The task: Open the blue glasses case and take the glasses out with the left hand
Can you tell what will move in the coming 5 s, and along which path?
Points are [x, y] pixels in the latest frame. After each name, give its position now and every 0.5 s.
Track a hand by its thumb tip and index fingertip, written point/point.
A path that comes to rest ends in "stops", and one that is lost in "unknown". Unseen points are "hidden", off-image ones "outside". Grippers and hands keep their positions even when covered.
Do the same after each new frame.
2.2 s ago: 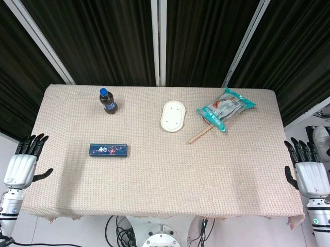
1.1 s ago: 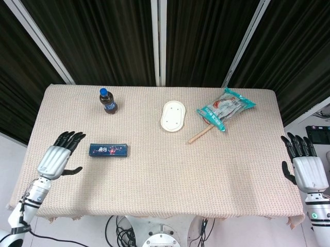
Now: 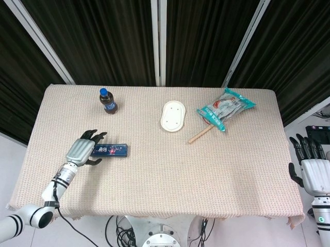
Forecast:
blue glasses case: [108, 150] [108, 150] [109, 150] [110, 148] [110, 145] [109, 143] [109, 143] [109, 142] [109, 141] [109, 138] [109, 137]
left robot hand: [102, 159]/[107, 133] [103, 155]/[108, 133] [103, 155]/[108, 134] [104, 153]/[109, 136] [104, 148]/[108, 133] [102, 142]/[106, 124] [101, 143]/[106, 117] [99, 146]/[105, 117] [97, 137]/[99, 111] [93, 125]/[90, 112] [95, 140]/[97, 130]

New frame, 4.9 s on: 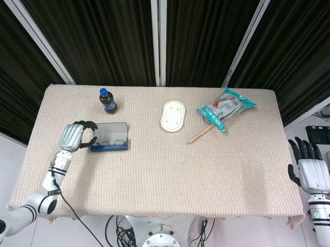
blue glasses case: [109, 137] [109, 136] [108, 139] [108, 144] [113, 153] [122, 156] [128, 152] [130, 149] [130, 149] [130, 150] [129, 153]
thin-framed glasses: [111, 144] [111, 144] [111, 145] [114, 148] [120, 151] [127, 151] [131, 145] [133, 142] [133, 142] [132, 143] [128, 146]
left robot hand: [96, 137]/[97, 129] [92, 151]/[98, 136] [93, 156]/[101, 142] [102, 166]/[111, 152] [118, 173]/[130, 161] [133, 167]/[145, 156] [137, 155]/[149, 144] [135, 144]/[145, 133] [134, 138]/[145, 128] [129, 137]/[138, 127] [120, 138]/[130, 127]

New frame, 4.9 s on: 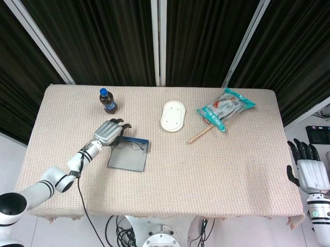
blue glasses case: [129, 153] [128, 155] [128, 155] [128, 155] [128, 155] [127, 154] [127, 150] [128, 147] [126, 149] [123, 150] [123, 149]
thin-framed glasses: [129, 145] [127, 147] [127, 147] [127, 147] [127, 147] [126, 145] [127, 142] [128, 148] [126, 163] stops
left robot hand: [121, 138]/[131, 127] [118, 138]/[127, 128] [122, 145]/[128, 135] [128, 144]/[132, 136] [128, 144]/[132, 137] [127, 143]/[131, 137] [128, 139]/[132, 134] [129, 136]/[132, 131] [127, 137]/[130, 132] [124, 139]/[128, 127] [123, 143]/[129, 117]

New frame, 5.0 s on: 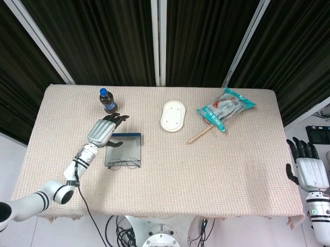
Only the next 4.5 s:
thin-framed glasses: [124, 164] [124, 164] [124, 164] [124, 164] [124, 163] [124, 163] [123, 163] [110, 155] [86, 151] [84, 153]
left robot hand: [123, 143]/[129, 117] [111, 168]/[118, 146] [121, 170]/[127, 151] [123, 167]/[126, 154] [125, 163]/[126, 158] [124, 161]/[125, 159] [123, 161]/[124, 158] [110, 155]/[110, 153] [84, 152]/[84, 149] [82, 152]/[84, 145]
right robot hand: [288, 164]/[287, 139] [287, 157]/[286, 132] [288, 159]/[287, 134] [289, 160]/[289, 135] [290, 161]/[290, 135] [291, 161]/[291, 137] [291, 162]/[291, 137] [291, 160]/[290, 136] [288, 160]/[287, 135] [287, 160]/[286, 135]

